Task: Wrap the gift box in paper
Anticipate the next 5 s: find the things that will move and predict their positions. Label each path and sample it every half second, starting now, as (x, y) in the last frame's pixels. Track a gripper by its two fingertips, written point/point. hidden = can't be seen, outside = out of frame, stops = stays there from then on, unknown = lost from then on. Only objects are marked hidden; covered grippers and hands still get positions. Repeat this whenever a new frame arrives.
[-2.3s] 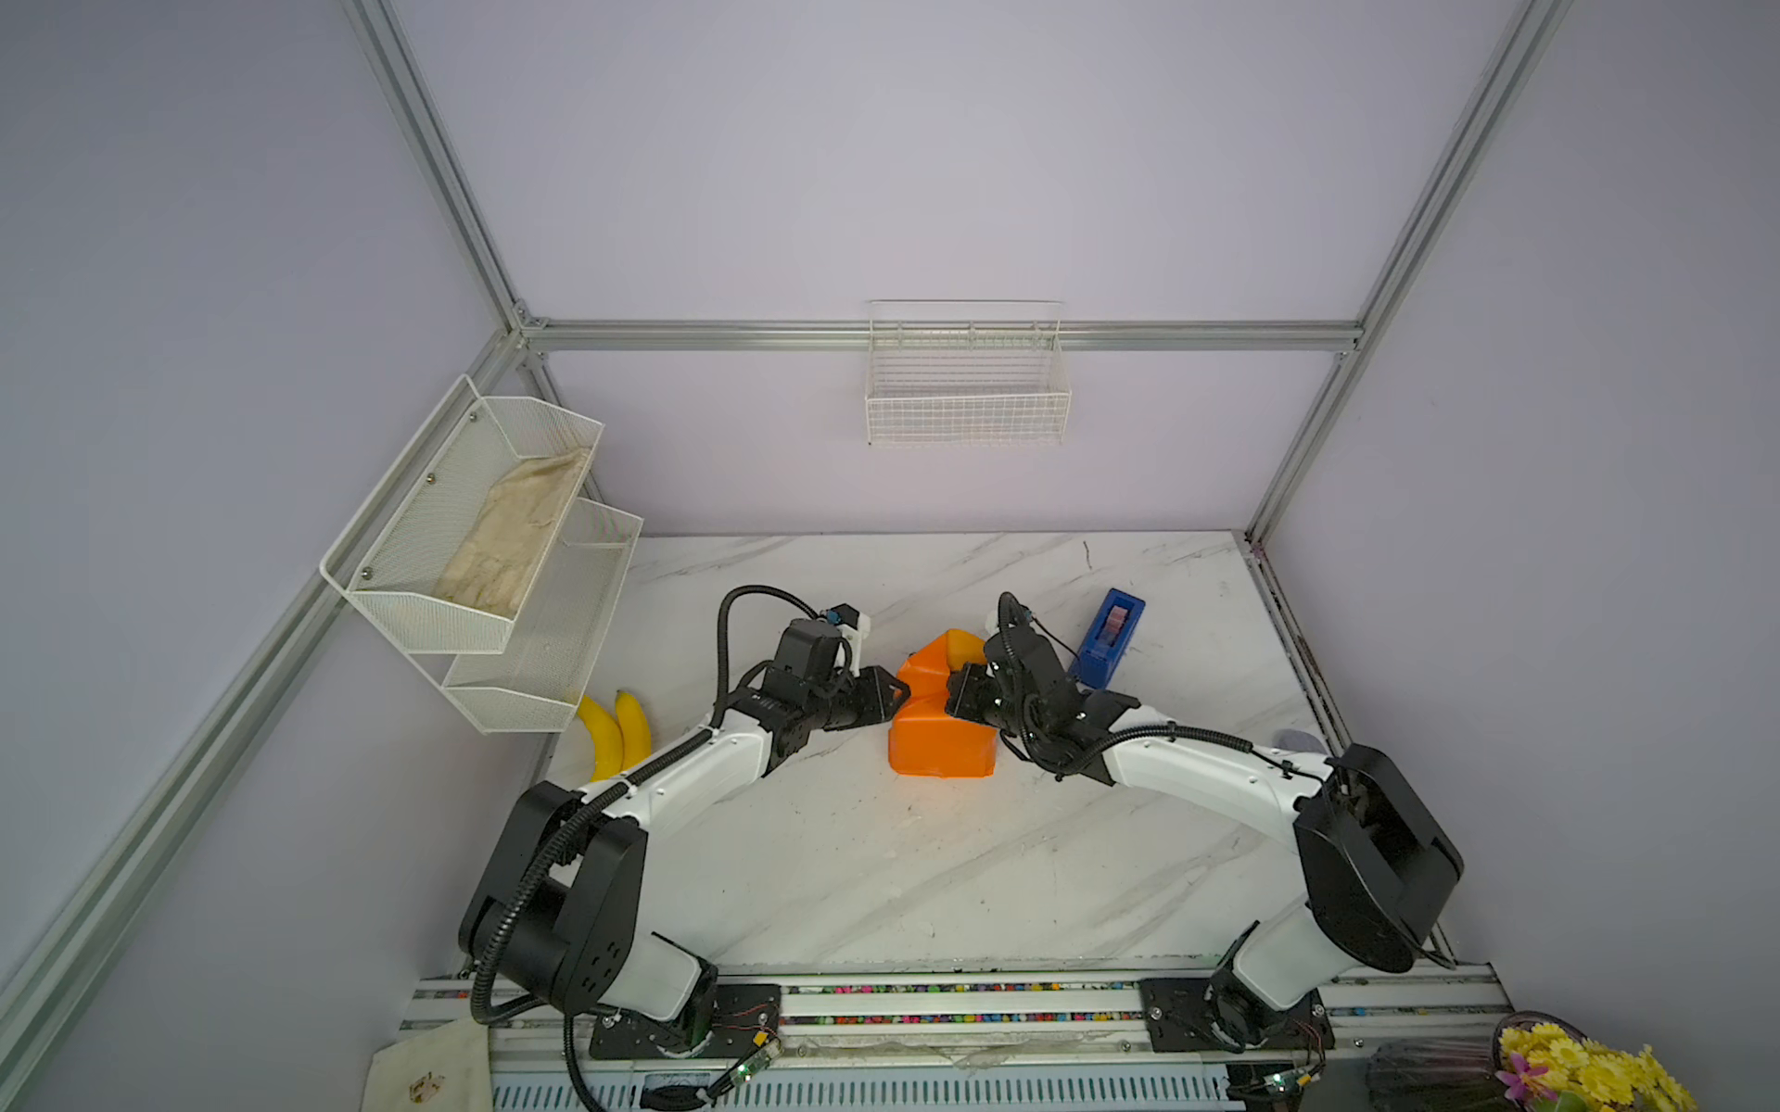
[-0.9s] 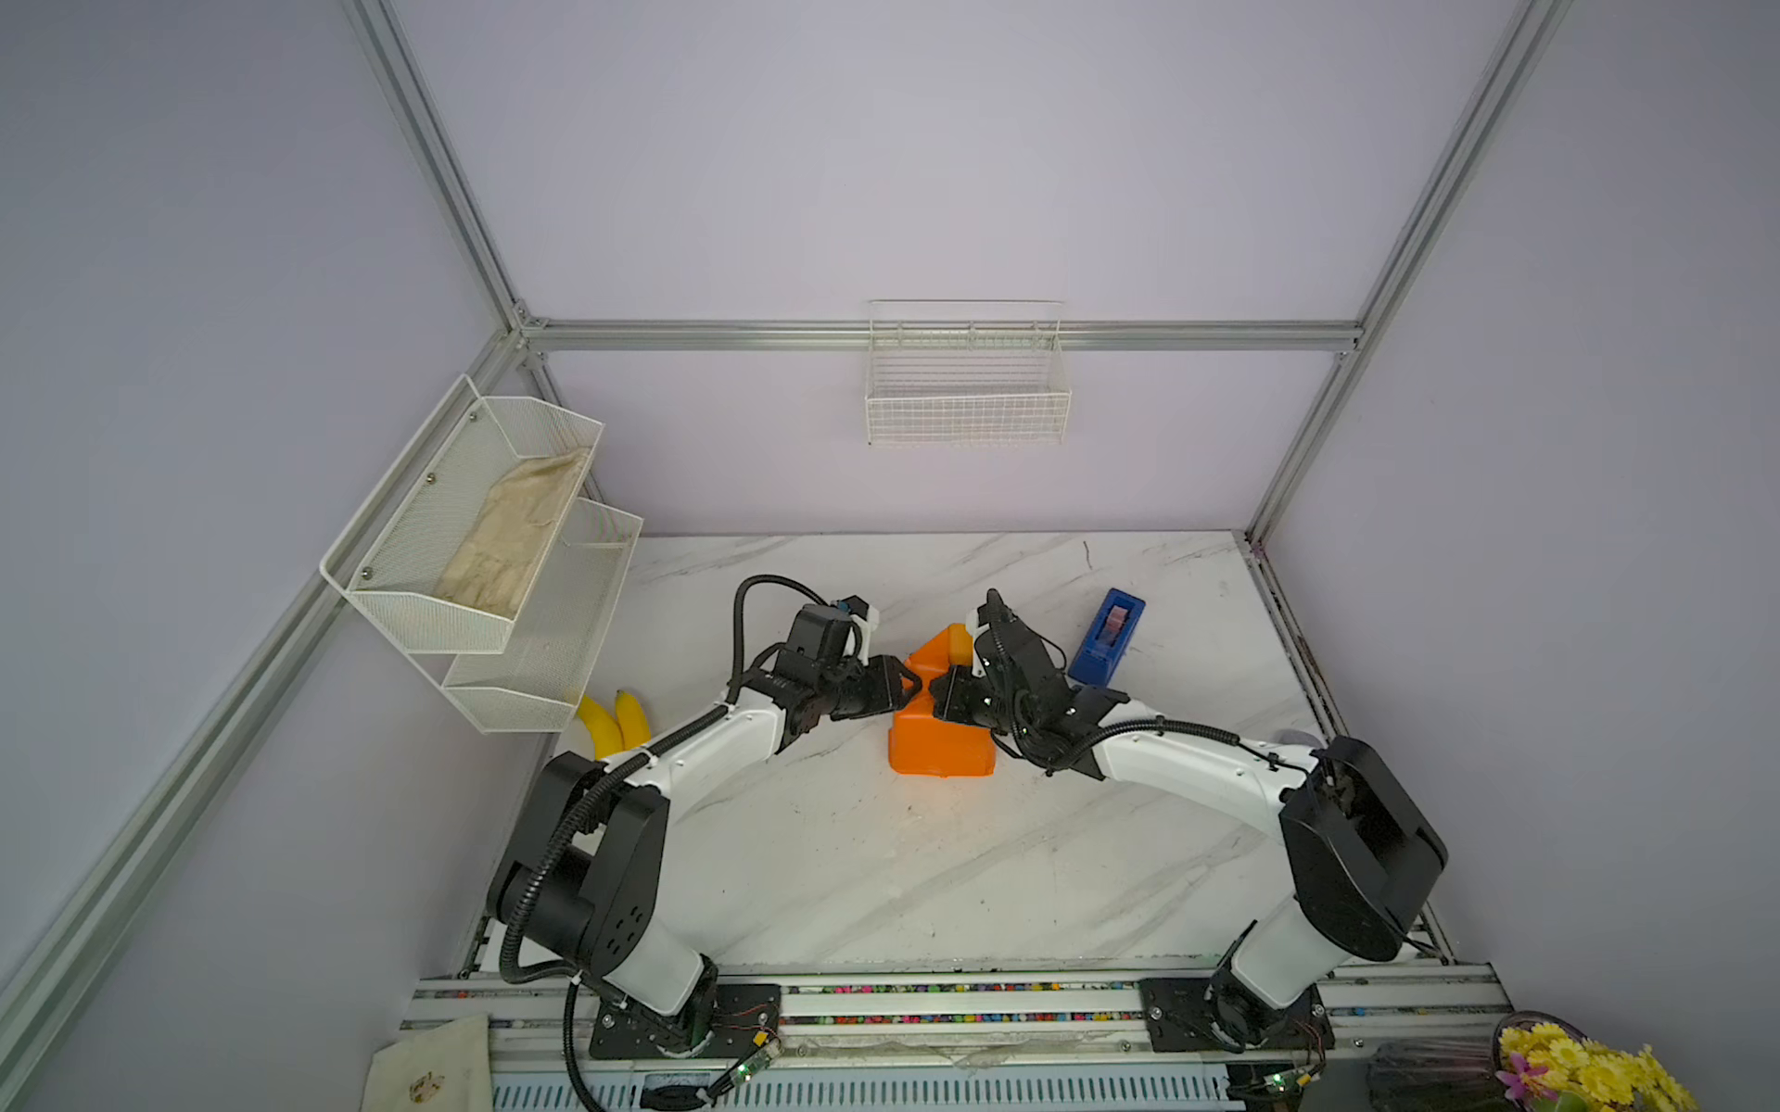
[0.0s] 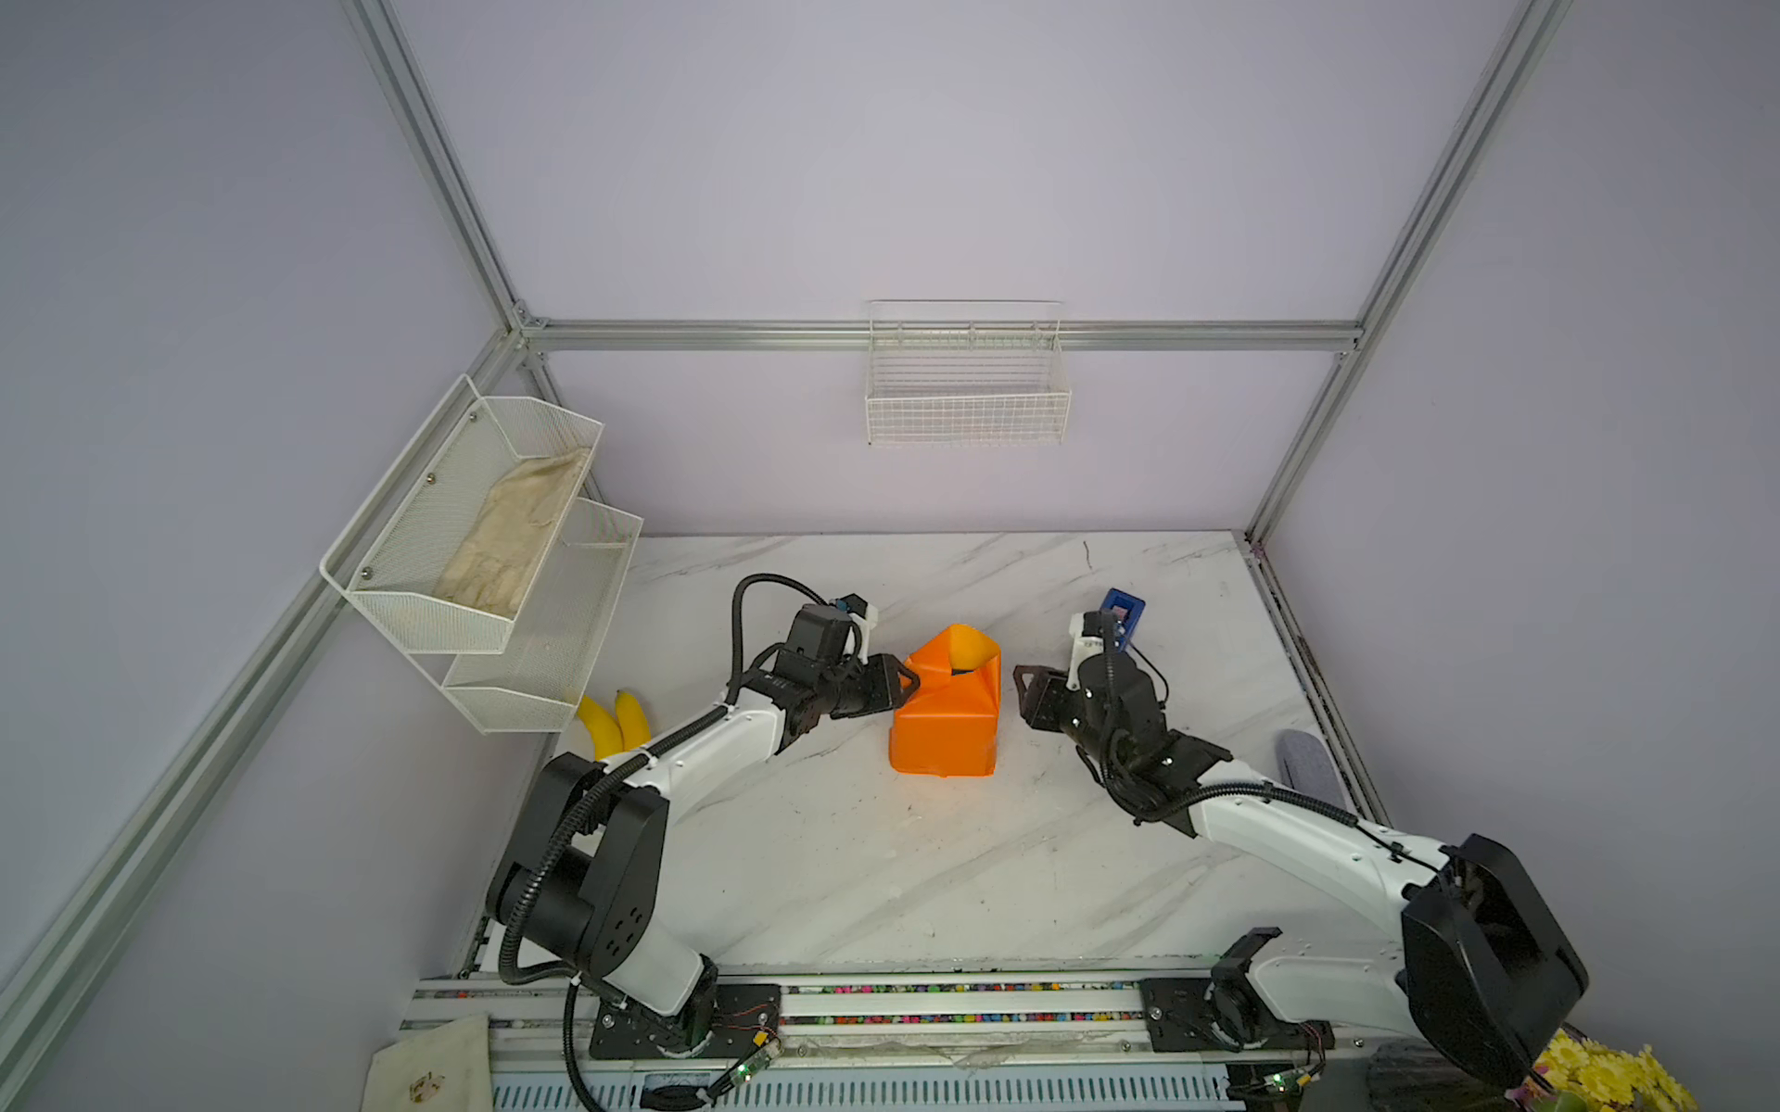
robot's right gripper: (1017, 668)/(1043, 672) (990, 703)/(1014, 706) (989, 681)/(1011, 684) (984, 681)/(1006, 686) (958, 681)/(983, 686) (943, 686)/(979, 689) (939, 691)/(979, 693) (939, 694)/(979, 695) (968, 695)/(1001, 686) (982, 695)/(1004, 686) (960, 686)/(975, 671)

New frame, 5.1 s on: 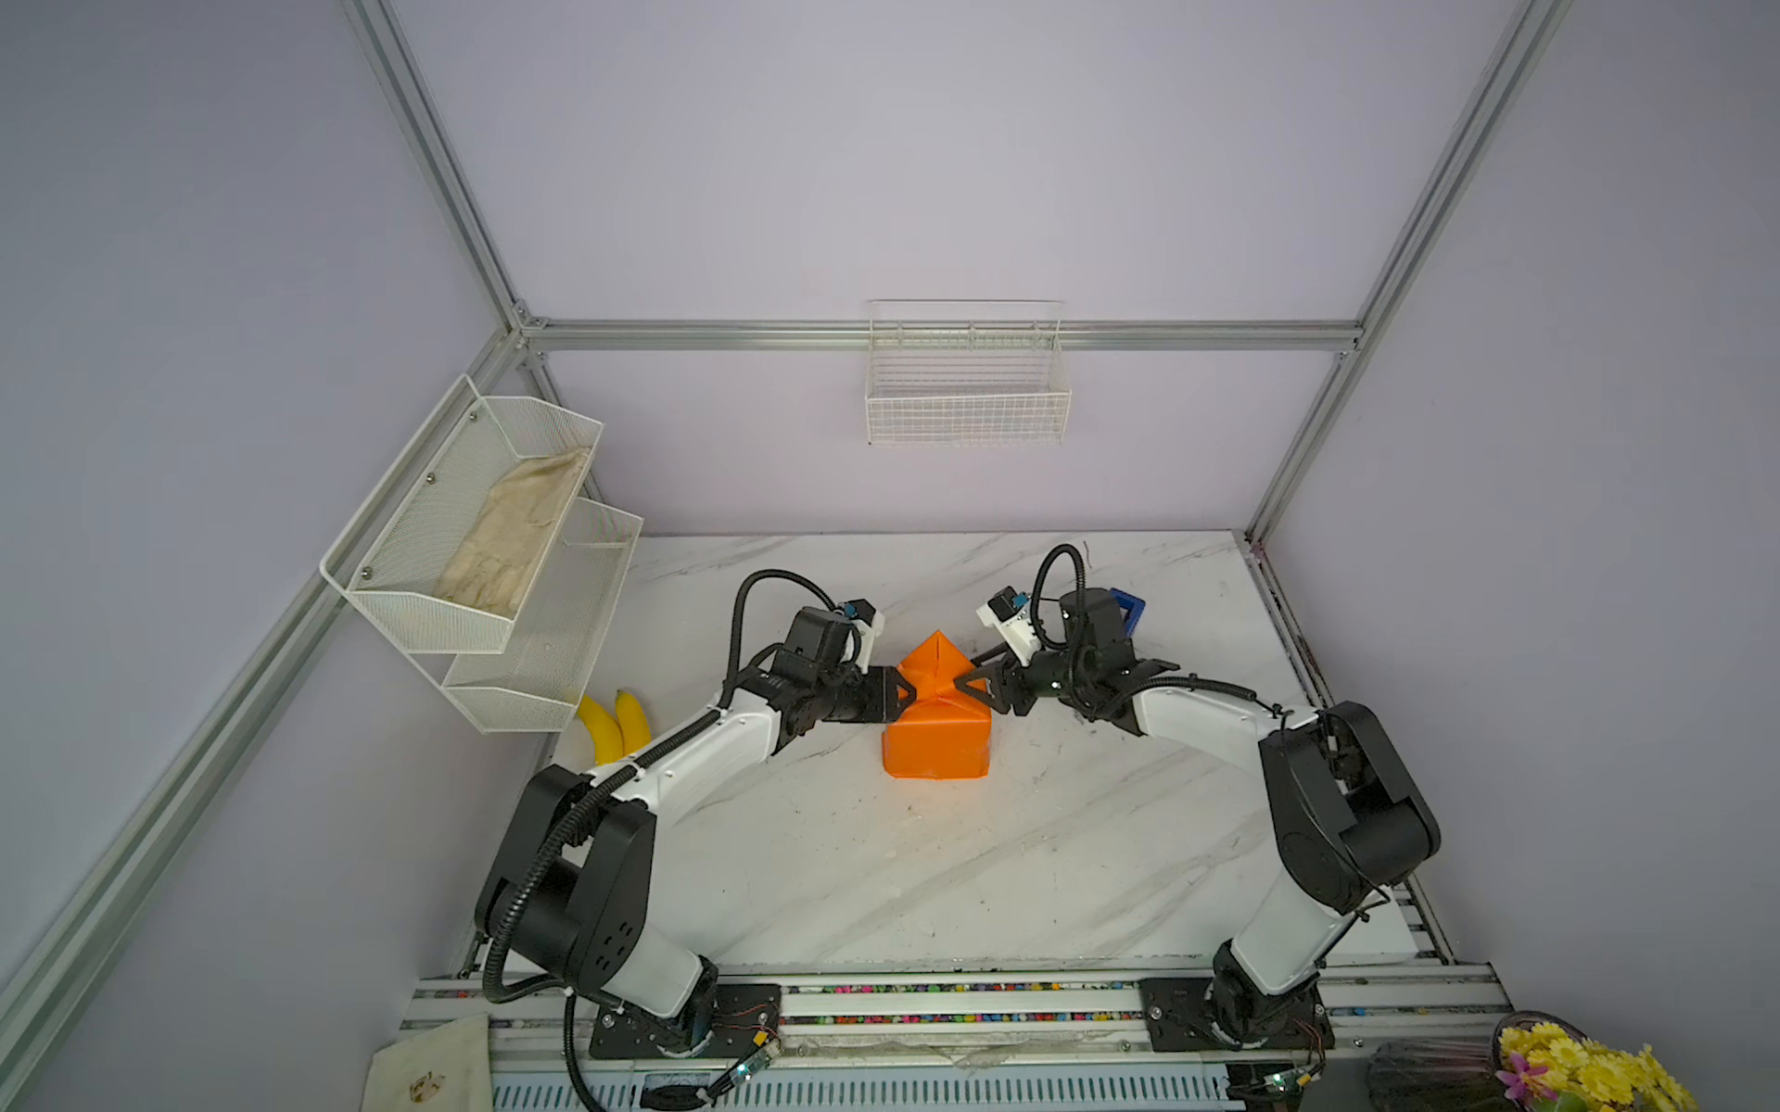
robot's left gripper: (891, 706)/(914, 705) (891, 707)/(914, 707) (891, 707)/(915, 708) (891, 707)/(914, 708) (891, 707)/(914, 708) (891, 707)/(914, 708) (891, 707)/(914, 708) (891, 707)/(914, 708) (891, 706)/(914, 707) (883, 716)/(911, 717) (858, 757)/(889, 757)
robot's right gripper: (956, 684)/(969, 668) (941, 682)/(948, 668) (940, 675)/(942, 669) (943, 692)/(949, 678) (932, 691)/(942, 671) (929, 669)/(939, 650) (926, 664)/(933, 649) (926, 655)/(928, 650) (921, 681)/(921, 680) (930, 713)/(930, 713) (926, 715)/(926, 715)

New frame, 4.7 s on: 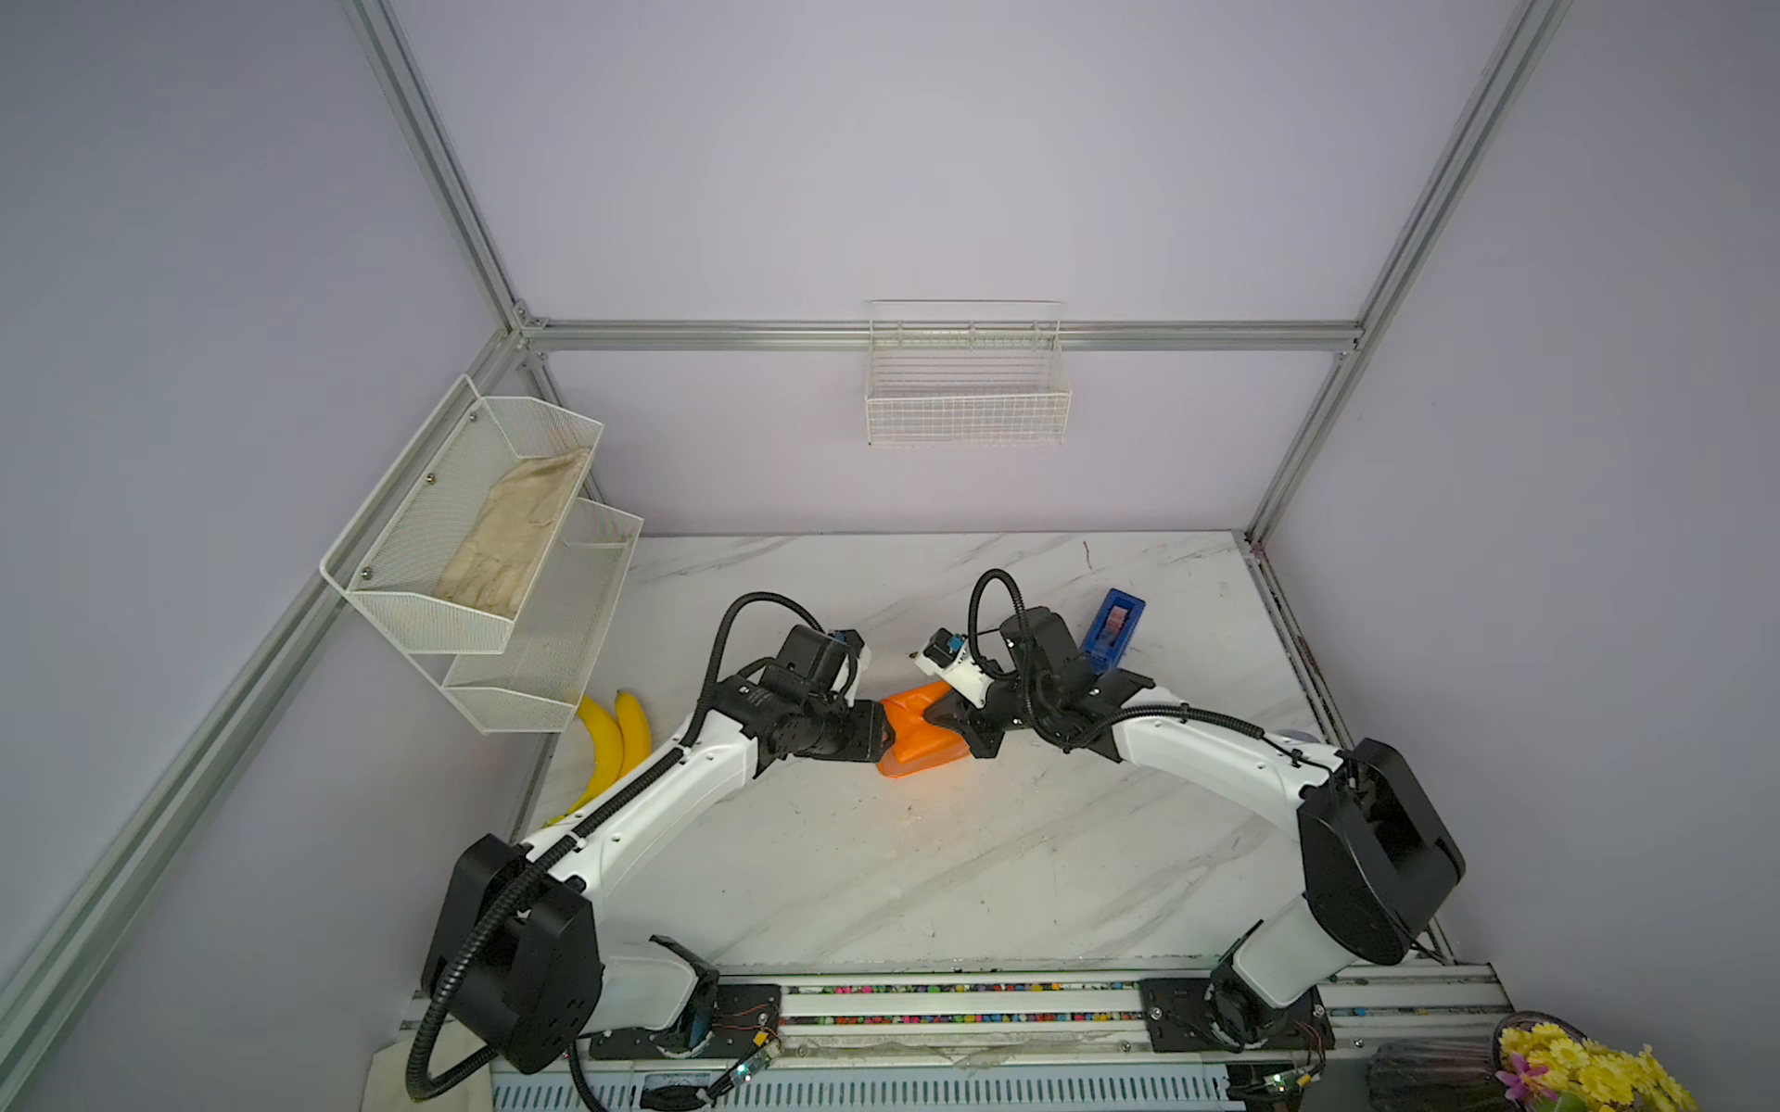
robot's left gripper: (864, 738)/(894, 739) (852, 755)/(886, 753) (857, 715)/(889, 706) (873, 712)/(896, 703) (873, 709)/(896, 700) (870, 636)/(898, 635) (897, 671)/(918, 675) stops
robot's right gripper: (926, 716)/(927, 716) (922, 708)/(922, 708) (914, 696)/(914, 696) (919, 697)/(919, 697) (920, 702)/(920, 702) (921, 703)/(921, 703) (921, 703)/(922, 703) (928, 702)/(939, 686) (921, 694)/(921, 694) (946, 731)/(946, 731) (933, 709)/(964, 734)

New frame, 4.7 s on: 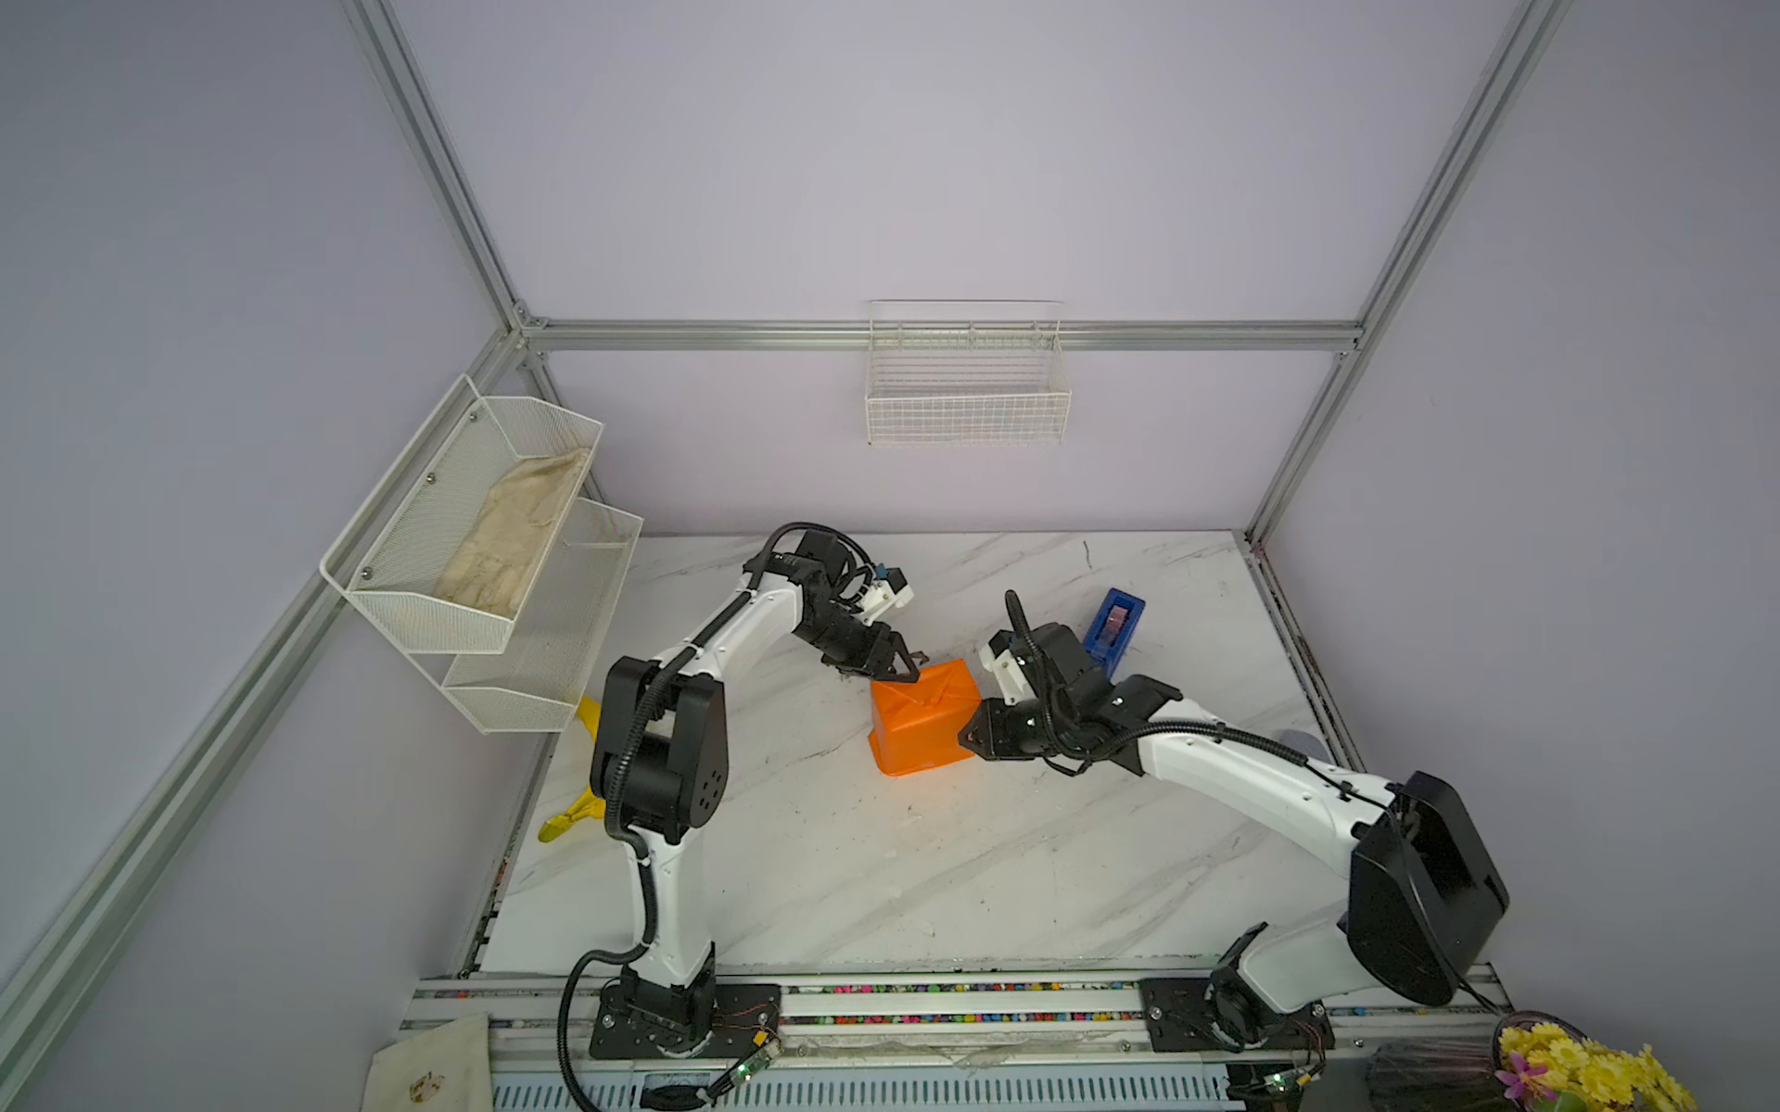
robot's left gripper: (897, 678)/(917, 681) (898, 681)/(918, 683) (898, 681)/(918, 684) (898, 694)/(916, 694) (905, 714)/(924, 709) (906, 714)/(926, 708) (906, 715)/(926, 708) (904, 693)/(928, 686) stops
robot's right gripper: (958, 740)/(969, 740) (932, 707)/(956, 743) (926, 699)/(942, 734) (941, 701)/(951, 718) (955, 682)/(968, 694) (954, 677)/(983, 698) (954, 685)/(968, 695) (954, 686)/(965, 693) (953, 686)/(966, 695) (1058, 617)/(1073, 633) (1110, 628)/(1116, 643)

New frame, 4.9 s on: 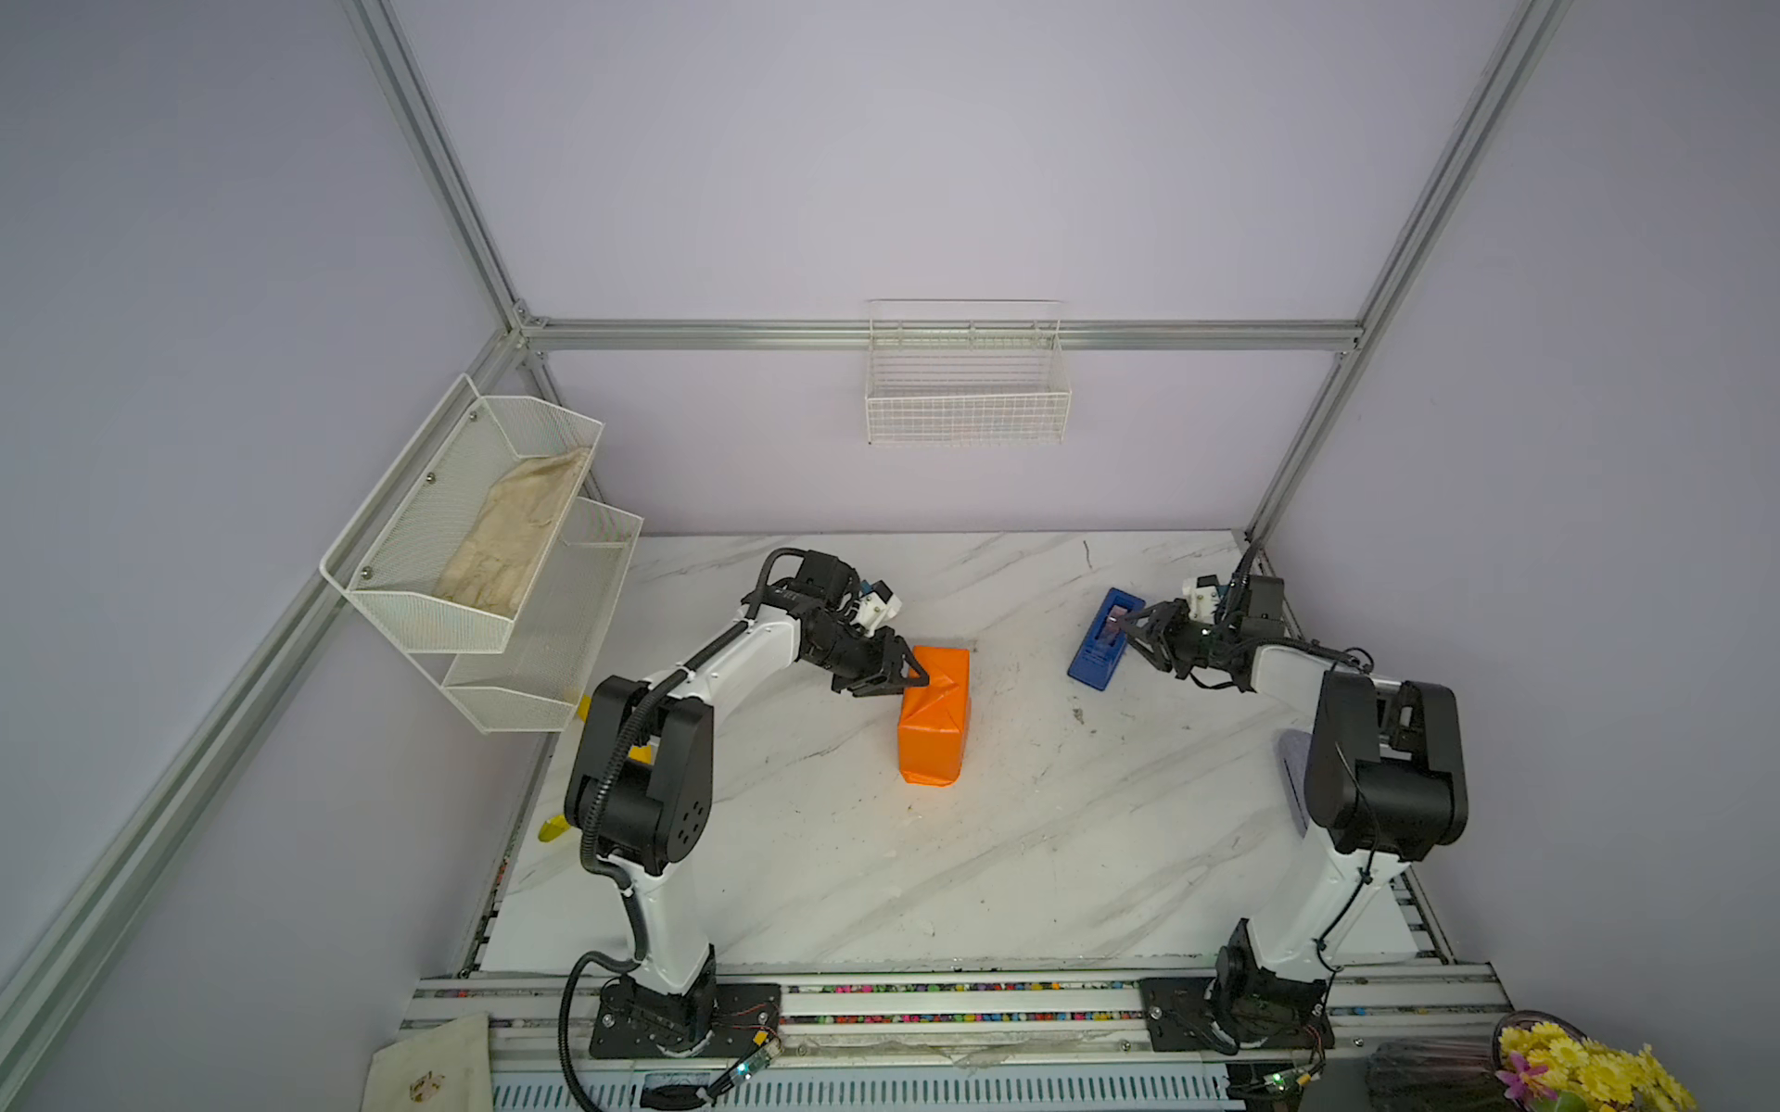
box wrapped in orange paper: (934, 714) (934, 714) (934, 714) (934, 714) (934, 714) (934, 714) (936, 715) (963, 725) (979, 751) stops
robot's left gripper: (909, 688)/(928, 681) (909, 688)/(928, 681) (909, 688)/(928, 681) (909, 688)/(928, 682) (909, 688)/(928, 682) (909, 689)/(928, 683) (909, 689)/(928, 684) (951, 689)/(967, 690) (971, 716)/(986, 720) stops
robot's right gripper: (1118, 618)/(1124, 632) (1103, 635)/(1105, 643) (1107, 638)/(1107, 638) (1101, 642)/(1101, 642) (1073, 688)/(1073, 688) (1087, 706)/(1087, 706) (1013, 667)/(1013, 667) (997, 697)/(997, 697) (997, 721)/(997, 721) (996, 740)/(996, 740) (995, 743)/(995, 743)

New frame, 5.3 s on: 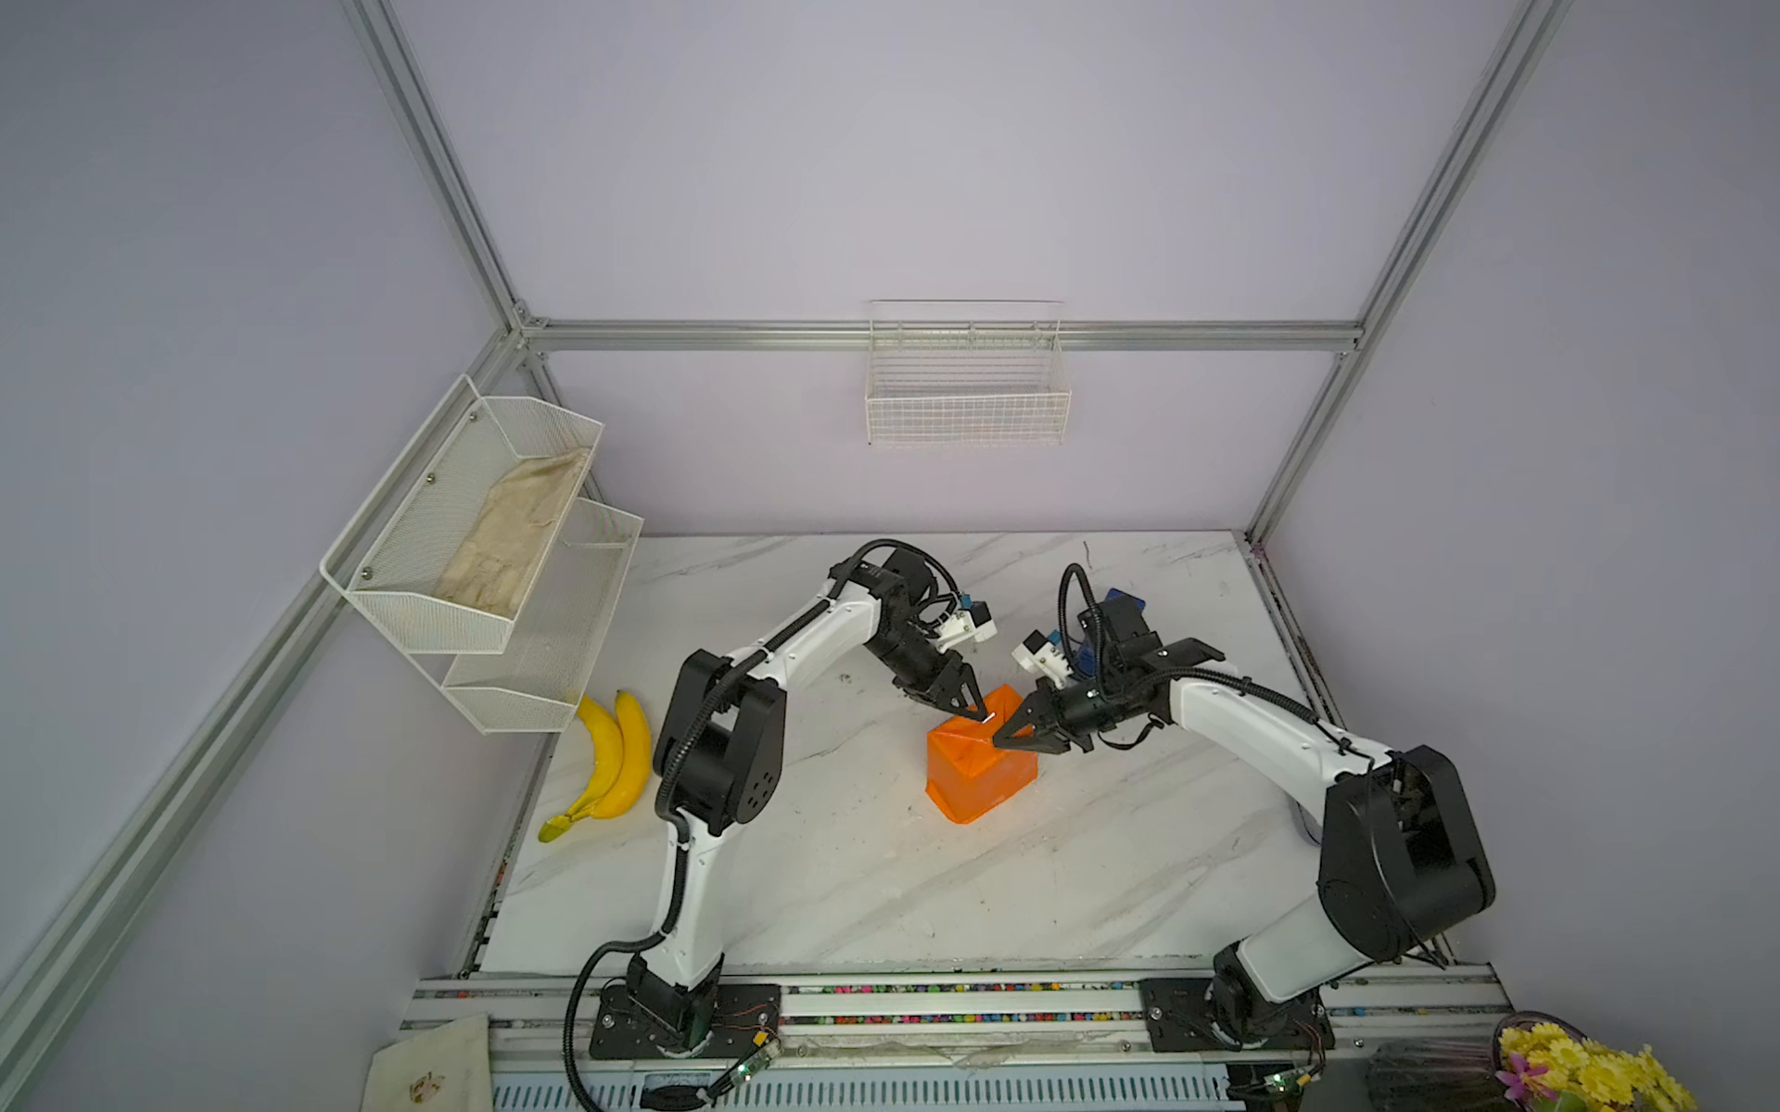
robot's left gripper: (967, 712)/(983, 716) (943, 672)/(969, 682) (965, 711)/(991, 720) stops

